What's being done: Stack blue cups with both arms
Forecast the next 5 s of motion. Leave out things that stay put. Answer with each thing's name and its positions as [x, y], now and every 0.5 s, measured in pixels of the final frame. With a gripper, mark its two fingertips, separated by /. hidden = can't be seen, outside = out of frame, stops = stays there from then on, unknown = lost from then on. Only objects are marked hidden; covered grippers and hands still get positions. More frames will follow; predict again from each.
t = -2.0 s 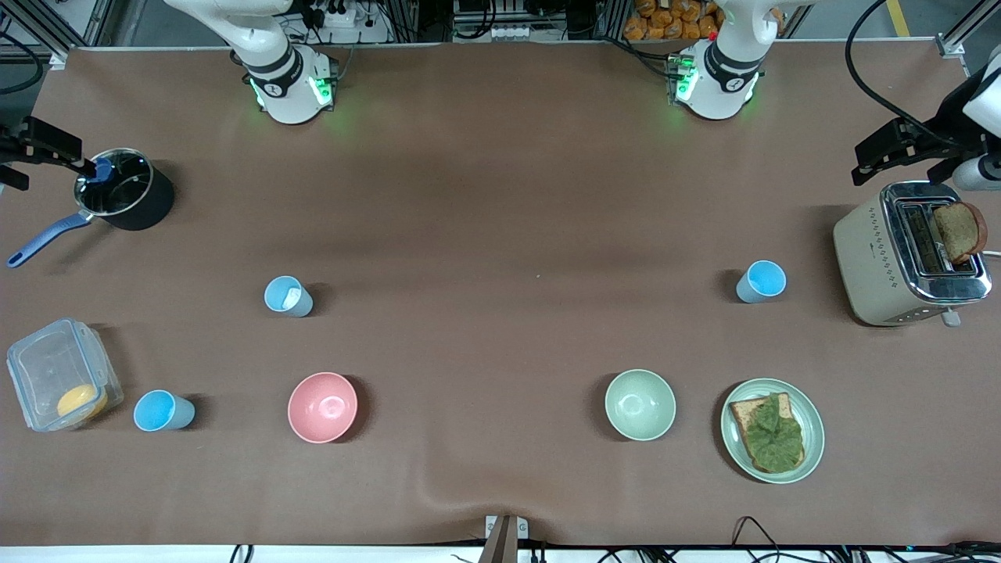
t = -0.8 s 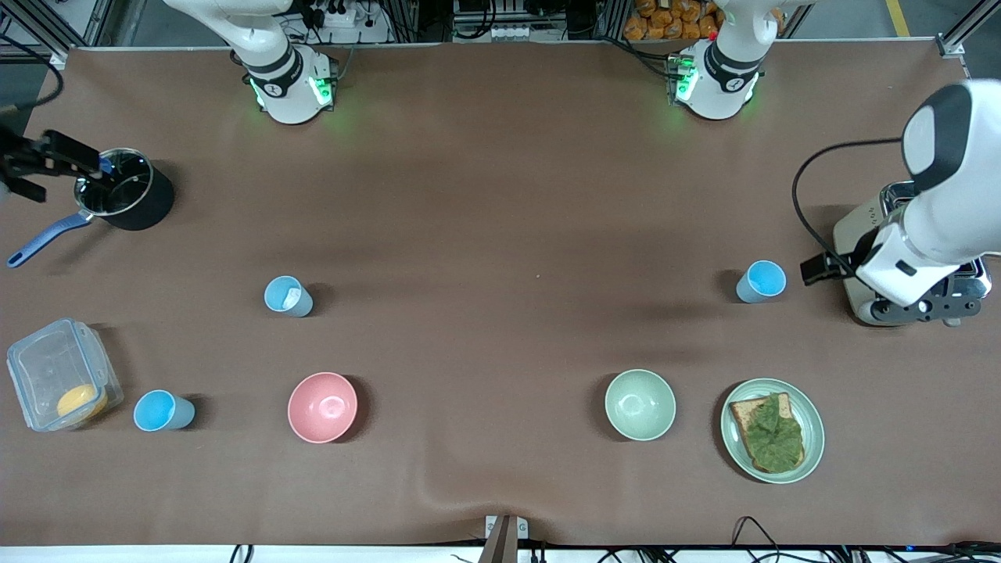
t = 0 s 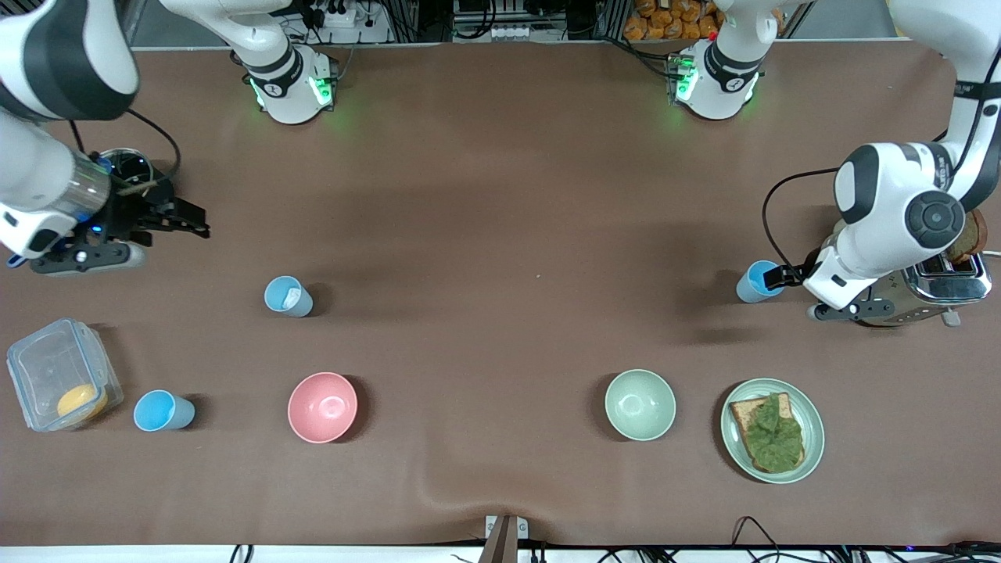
pale blue cup: [288, 296] [288, 296] [288, 296] [288, 296] [288, 296] [288, 296] [288, 296] [288, 295] [290, 294] [297, 291] [339, 280]
bright blue cup: [760, 281] [760, 281] [760, 281] [760, 287] [756, 307] [753, 303] [755, 297] [757, 289] [736, 286] [701, 282] [687, 280]
robot's left gripper: [771, 287]/[816, 283] [764, 285]/[807, 282] [759, 285]/[794, 283] [769, 293]/[777, 293] [776, 309]/[777, 309] [771, 306]/[772, 307] [776, 304]/[778, 304] [779, 294]/[781, 295] [758, 290]/[760, 290] [713, 283]/[714, 283] [707, 282]/[709, 282]
robot's right gripper: [152, 240]/[205, 232] [197, 247]/[247, 240] [218, 266]/[263, 261] [223, 291]/[267, 285] [220, 302]/[263, 296] [225, 304]/[267, 298] [234, 302]/[275, 296] [252, 299]/[276, 296] [270, 295]/[271, 295] [272, 293]/[273, 293] [315, 280]/[317, 280]

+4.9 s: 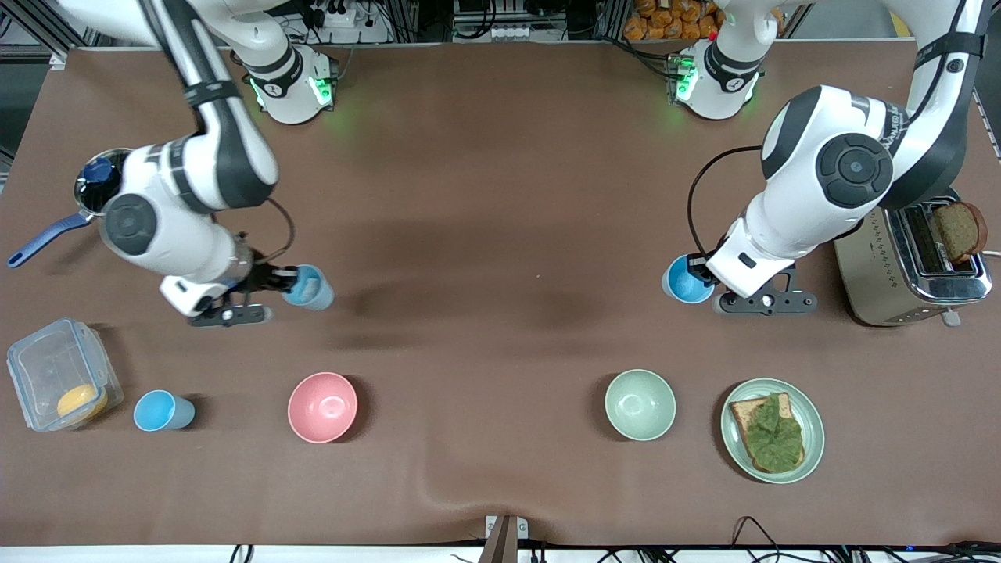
pale blue cup: [308, 288] [420, 260] [490, 251] stops
bright blue cup: [688, 280] [684, 278] [669, 275] [655, 273] [610, 253] [549, 233] [492, 231] [490, 246] stops
robot's left gripper: [707, 282]/[709, 282] [702, 280]/[704, 280] [687, 276]/[689, 276] [675, 274]/[677, 274] [628, 254]/[630, 254] [572, 232]/[574, 232] [509, 226]/[511, 226] [508, 241]/[509, 241] [506, 252]/[508, 252] [509, 274]/[540, 267] [634, 277]/[683, 257]
robot's right gripper: [289, 287]/[290, 287] [402, 257]/[403, 257] [477, 243]/[478, 244] [473, 247]/[492, 252] [450, 247]/[488, 258] [362, 258]/[411, 266] [242, 251]/[295, 253] [131, 239]/[184, 235] [98, 211]/[152, 208] [96, 207]/[152, 203] [79, 193]/[146, 190]

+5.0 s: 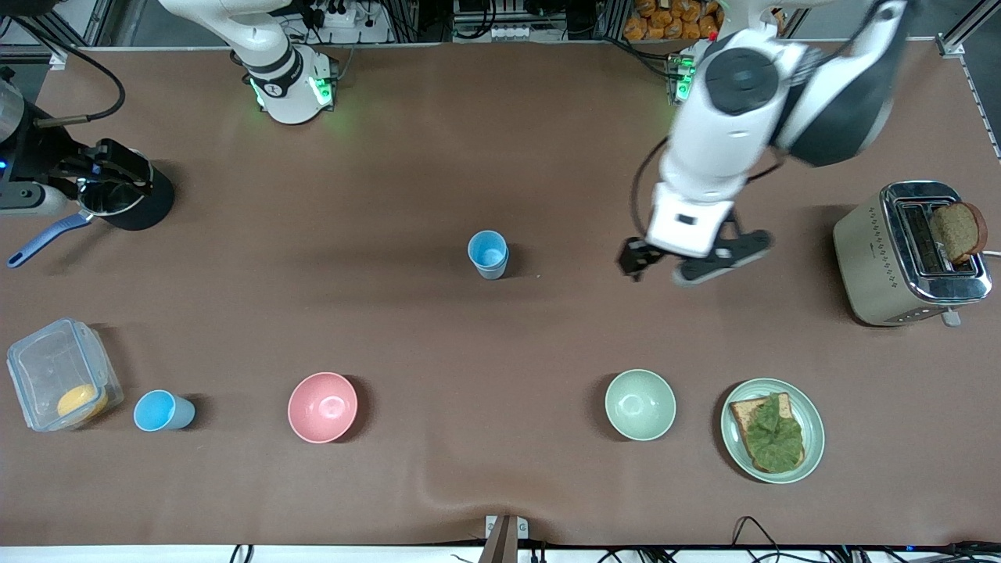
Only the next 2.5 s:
robot's left gripper: [636, 277]/[686, 257] [728, 272]/[786, 258] [787, 247]/[851, 246] [827, 222]/[894, 225] [821, 208]/[887, 212] [824, 208]/[890, 211]

